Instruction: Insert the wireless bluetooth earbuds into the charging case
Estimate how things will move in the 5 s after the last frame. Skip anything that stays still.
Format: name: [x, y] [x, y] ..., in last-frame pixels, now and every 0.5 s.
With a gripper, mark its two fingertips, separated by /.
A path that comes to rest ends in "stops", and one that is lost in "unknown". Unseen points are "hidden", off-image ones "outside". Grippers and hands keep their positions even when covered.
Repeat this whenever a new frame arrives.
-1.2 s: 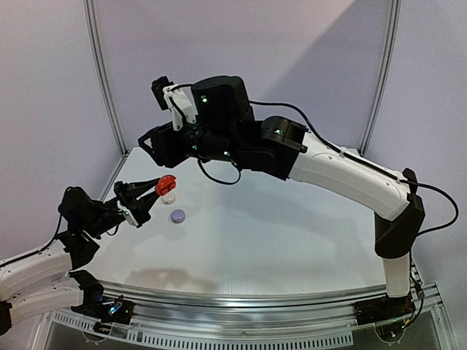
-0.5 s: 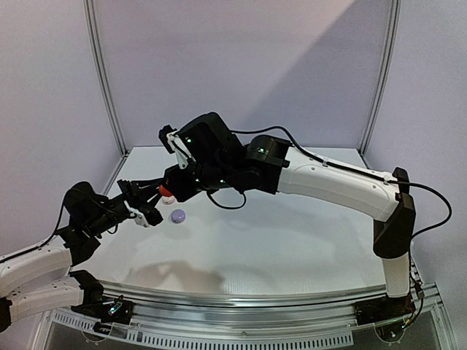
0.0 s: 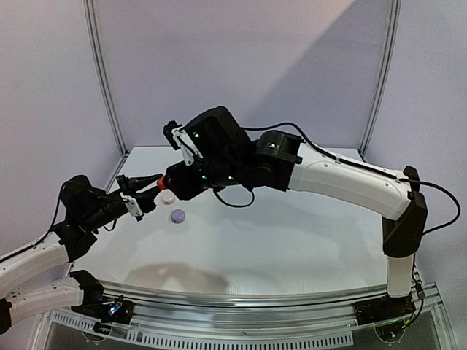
red round charging case: [167, 182] [165, 190] [165, 197] [166, 194] [166, 191] [186, 191] [214, 192] [224, 206] [216, 220] stops
robot's left gripper: [162, 176]/[165, 183] [170, 196]/[171, 205] [169, 201]/[168, 209] [170, 199]/[168, 206] [172, 196]/[170, 201] [173, 201]/[172, 206] [165, 181]/[173, 206] [158, 187]/[173, 205] [153, 187]/[170, 204] [152, 187]/[169, 204] [121, 187]/[144, 193]
robot's right gripper: [164, 184]/[179, 176] [152, 174]/[176, 153] [159, 212]/[172, 181] [166, 204]/[171, 192] [167, 199]/[171, 187] [168, 202]/[171, 193] [203, 197]/[209, 192] [210, 209]/[215, 209] [212, 219]/[222, 223] [212, 211]/[236, 217] [264, 198]/[292, 195]

